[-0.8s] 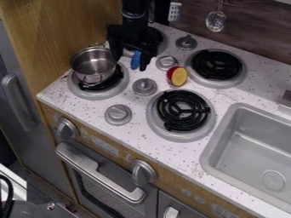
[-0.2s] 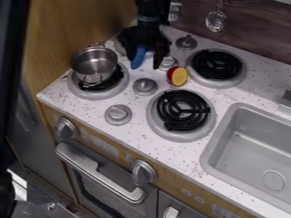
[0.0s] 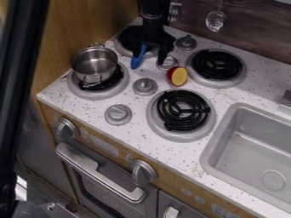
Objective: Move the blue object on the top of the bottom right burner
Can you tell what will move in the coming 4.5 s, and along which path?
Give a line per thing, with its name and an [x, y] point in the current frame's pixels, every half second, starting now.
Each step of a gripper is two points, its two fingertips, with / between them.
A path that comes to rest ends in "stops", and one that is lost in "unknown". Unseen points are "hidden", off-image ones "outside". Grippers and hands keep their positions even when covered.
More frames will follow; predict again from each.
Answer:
blue-handled utensil: [139, 55] [139, 55] [139, 55] [139, 56] [140, 57] [141, 57] [147, 65] [154, 80] [160, 98] [165, 112]
black robot gripper: [136, 56]/[161, 64] [136, 50]/[159, 55] [130, 56]/[153, 63] [130, 61]/[149, 66] [131, 64]/[146, 69] [132, 64]/[146, 67] [138, 71]/[152, 76] [143, 86]/[158, 93] [147, 103]/[162, 113] [150, 116]/[166, 129]

